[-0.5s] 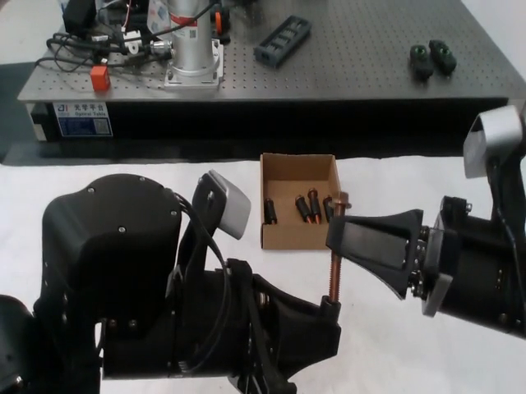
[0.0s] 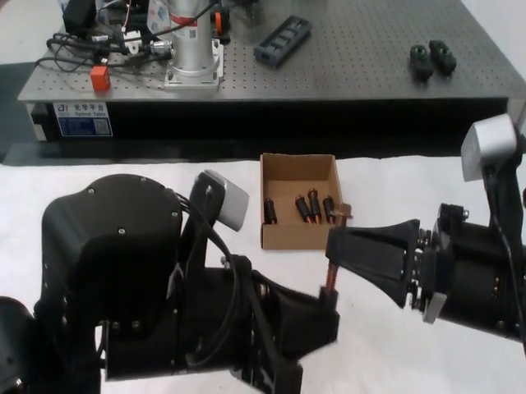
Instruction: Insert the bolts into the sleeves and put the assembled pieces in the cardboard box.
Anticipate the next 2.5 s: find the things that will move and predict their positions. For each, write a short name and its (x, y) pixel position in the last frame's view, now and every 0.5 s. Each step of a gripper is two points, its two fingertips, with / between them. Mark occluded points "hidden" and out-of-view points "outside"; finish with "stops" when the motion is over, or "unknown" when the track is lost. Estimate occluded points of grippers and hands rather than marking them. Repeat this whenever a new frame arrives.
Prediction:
copper-colored bolt: (335, 259) (320, 237) (304, 215) (293, 206) (289, 209) (288, 208)
black sleeve: (325, 318) hidden hidden hidden (288, 208) (288, 206)
left gripper: (335, 327)/(330, 311) (318, 275)/(318, 264) (301, 223)/(307, 218) (289, 198)/(299, 196) (279, 210)/(295, 207) (232, 179)/(255, 174)
right gripper: (330, 245)/(334, 238) (363, 292)/(367, 284) (397, 338)/(399, 330) (417, 367)/(418, 358) (418, 363)/(420, 355) (431, 359)/(432, 351)

